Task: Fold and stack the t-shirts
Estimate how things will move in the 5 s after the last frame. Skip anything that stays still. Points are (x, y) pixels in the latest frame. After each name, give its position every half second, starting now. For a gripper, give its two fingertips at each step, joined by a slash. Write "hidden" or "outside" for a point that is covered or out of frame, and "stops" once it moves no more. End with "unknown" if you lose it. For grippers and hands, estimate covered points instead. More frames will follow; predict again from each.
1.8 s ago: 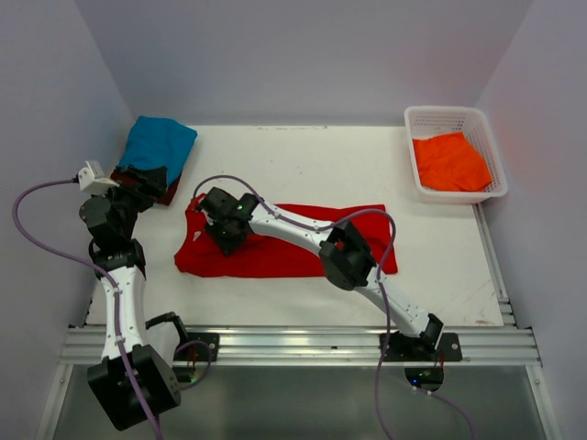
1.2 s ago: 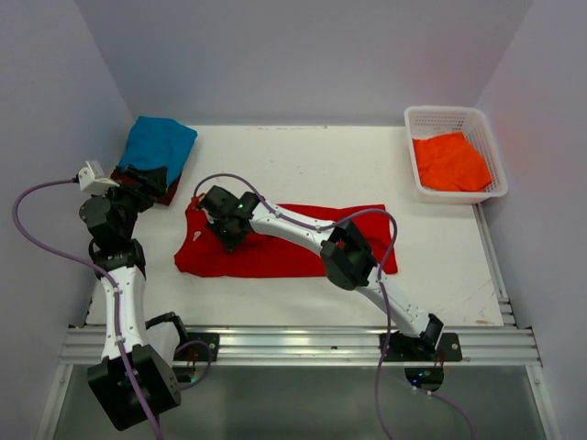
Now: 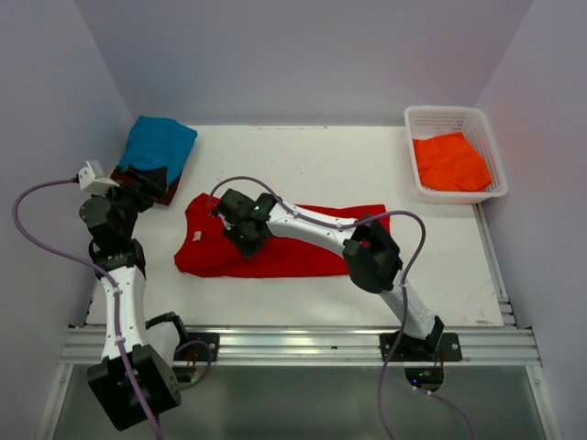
red t-shirt: (284, 239) (284, 239) (284, 239) (284, 239) (285, 239) (294, 235) (303, 230) (309, 227) (305, 228) stops
robot's left gripper: (141, 182)/(163, 168) (172, 185)/(179, 180) (236, 204)/(236, 204) (247, 225)/(247, 225) (240, 235)/(240, 235) (244, 231)/(244, 231) (261, 197)/(261, 197) (283, 176)/(283, 176) (295, 168)/(295, 168) (287, 144)/(291, 144) (254, 181)/(263, 181)
robot's right gripper: (247, 258)/(249, 255) (259, 244)/(262, 242) (336, 218)/(336, 218) (364, 219)/(364, 219) (363, 222)/(363, 222) (363, 232)/(363, 232) (364, 260)/(364, 260) (339, 279)/(339, 279) (323, 296)/(323, 296) (306, 262)/(322, 259) (309, 286)/(319, 284)

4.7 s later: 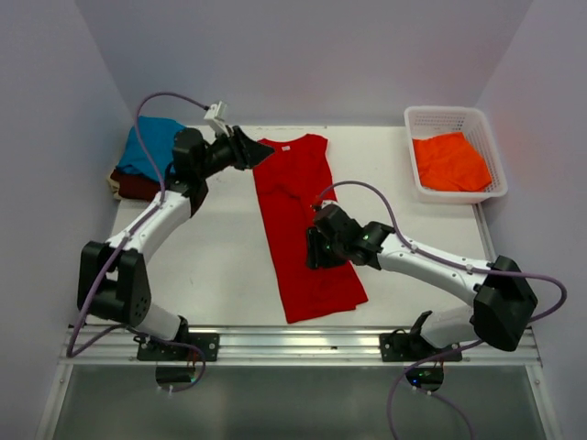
robot's left gripper: (267, 148)/(274, 149) (252, 186)/(260, 186) (251, 189)/(258, 189) (251, 189)/(258, 189) (251, 193)/(258, 193) (251, 193)/(257, 193) (251, 193)/(257, 193) (259, 190)/(260, 190) (274, 199)/(274, 199) stops
robot's right gripper: (307, 264)/(319, 262) (303, 295)/(313, 293) (302, 298)/(312, 295) (308, 302)/(318, 299) (312, 304)/(312, 304) (316, 300)/(316, 300) (312, 312)/(326, 305) (320, 269)/(320, 269) (319, 255)/(319, 255) (323, 276)/(323, 276) (324, 286)/(324, 286)

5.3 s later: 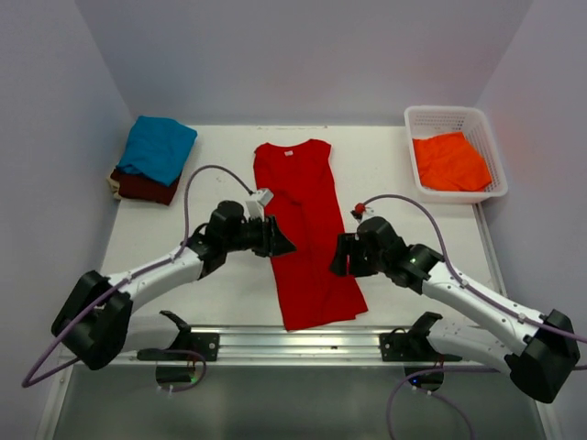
red t-shirt: (305, 235) (305, 235) (305, 235) (305, 235) (305, 235) (305, 235) (305, 233) (302, 225) (299, 218) (296, 209) (296, 203)
robot's left gripper: (289, 246)/(295, 248) (278, 324)/(291, 326) (278, 330)/(294, 331) (287, 328)/(298, 329) (278, 322)/(293, 322) (287, 322)/(292, 322) (288, 323)/(288, 323) (281, 310)/(281, 310) (273, 279)/(273, 279) (262, 244)/(262, 244) (263, 214)/(263, 214)
robot's right gripper: (330, 268)/(348, 266) (354, 293)/(371, 293) (354, 307)/(367, 309) (352, 308)/(356, 309) (353, 308)/(357, 309) (355, 309)/(357, 309) (351, 311)/(351, 311) (344, 303)/(344, 303) (331, 265)/(331, 265) (327, 241)/(327, 241) (325, 213)/(325, 213)

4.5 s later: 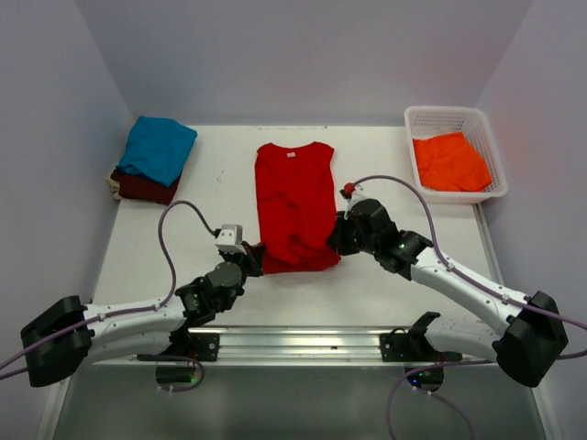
red t-shirt: (296, 208) (296, 203) (295, 196) stops
robot's left gripper: (262, 244)/(262, 244) (263, 214)/(263, 214) (266, 193)/(267, 193) (241, 174)/(267, 171) (265, 208)/(285, 212) (265, 240)/(283, 243) (268, 225)/(285, 231) (251, 233)/(274, 234) (252, 246)/(272, 247) (261, 236)/(278, 236) (262, 234)/(279, 234)
robot's right gripper: (327, 241)/(327, 241) (325, 213)/(325, 213) (325, 189)/(330, 189) (323, 173)/(344, 175) (331, 210)/(331, 210) (330, 236)/(330, 236) (330, 233)/(330, 233) (335, 234)/(345, 236) (339, 241)/(345, 242) (338, 242)/(342, 242) (336, 240)/(340, 241)

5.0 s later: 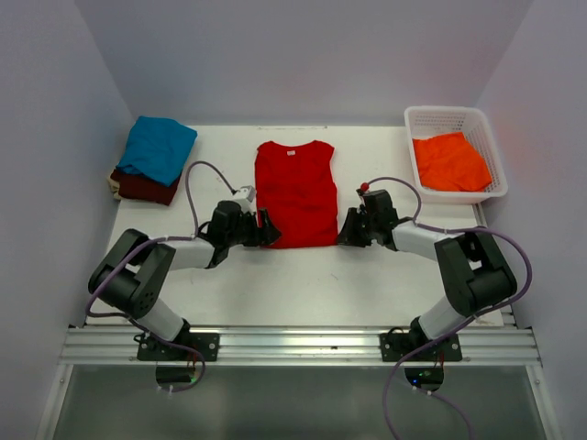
red t-shirt: (295, 196) (295, 196) (295, 196) (294, 202) (291, 212) (295, 226) (296, 227) (297, 229) (295, 232) (295, 237) (295, 232)
robot's left gripper: (261, 234)/(279, 234) (250, 238)/(273, 237) (263, 236)/(278, 236) (271, 240)/(271, 240) (268, 256)/(269, 256) (264, 274)/(269, 275) (257, 282)/(271, 282) (263, 288)/(274, 288) (267, 291)/(267, 291) (270, 292)/(270, 292) (260, 270)/(260, 270)
robot's right gripper: (336, 240)/(340, 241) (335, 240)/(339, 241) (333, 239)/(336, 240) (335, 241)/(335, 241) (341, 246)/(341, 246) (343, 259)/(343, 259) (345, 267)/(345, 267) (344, 267)/(344, 267) (345, 268)/(345, 268) (340, 275)/(340, 275) (343, 261)/(343, 261)

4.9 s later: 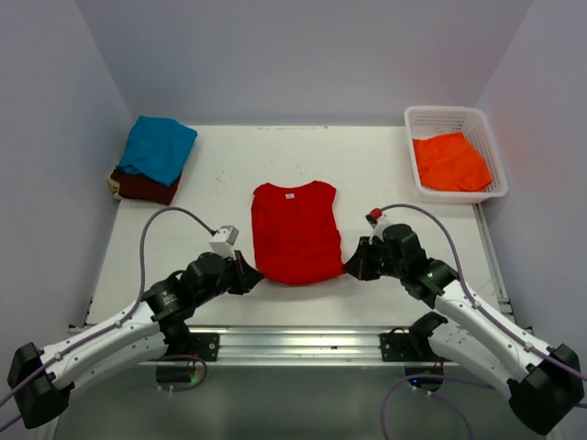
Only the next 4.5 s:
red t-shirt: (295, 234) (295, 223) (295, 216) (294, 207) (294, 197) (294, 196) (294, 206) (290, 217) (288, 219) (285, 215)
robot's left gripper: (262, 275)/(262, 275) (259, 251)/(259, 251) (258, 221)/(258, 221) (252, 198)/(252, 198) (237, 165)/(262, 160) (258, 165)/(275, 165) (287, 213)/(288, 213) (282, 227)/(282, 227) (284, 205)/(284, 205) (273, 215)/(273, 215)
robot's right gripper: (344, 267)/(344, 267) (341, 237)/(341, 237) (335, 204)/(335, 204) (332, 184)/(332, 184) (312, 151)/(334, 154) (322, 166)/(322, 166) (298, 206)/(298, 206) (301, 210)/(301, 210) (292, 212)/(292, 212) (285, 232)/(285, 232)

